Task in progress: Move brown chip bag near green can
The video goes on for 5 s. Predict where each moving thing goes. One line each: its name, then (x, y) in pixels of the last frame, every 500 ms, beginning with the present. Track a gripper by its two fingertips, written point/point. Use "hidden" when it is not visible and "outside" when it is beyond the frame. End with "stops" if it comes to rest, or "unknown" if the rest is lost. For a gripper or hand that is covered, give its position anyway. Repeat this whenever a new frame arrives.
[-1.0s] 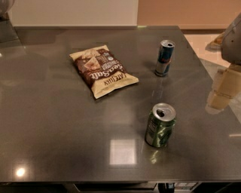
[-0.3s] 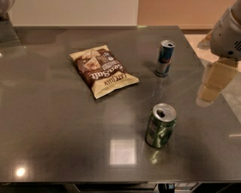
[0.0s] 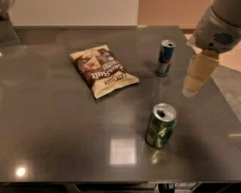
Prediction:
robot gripper: (188, 93)/(189, 44) (168, 85)/(174, 43) (150, 81)/(160, 44) (139, 83)/(150, 49) (131, 85)/(142, 53) (125, 87)/(136, 56) (121, 88)/(131, 59) (118, 88)/(127, 61) (118, 87)/(122, 72) (118, 84)/(120, 78) (118, 81)/(120, 77)

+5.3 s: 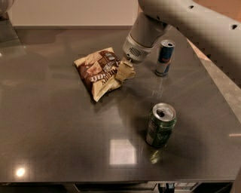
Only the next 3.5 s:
brown chip bag: (103, 73) (107, 80) (110, 88) (117, 93) (123, 95) (127, 96) (125, 97) (122, 97)
robot gripper: (119, 80)/(119, 76) (123, 86)/(124, 83) (128, 93)/(128, 89) (137, 98)/(137, 94) (145, 101)/(145, 96) (150, 101)/(150, 96) (152, 110)/(153, 84) (154, 118)/(156, 72)

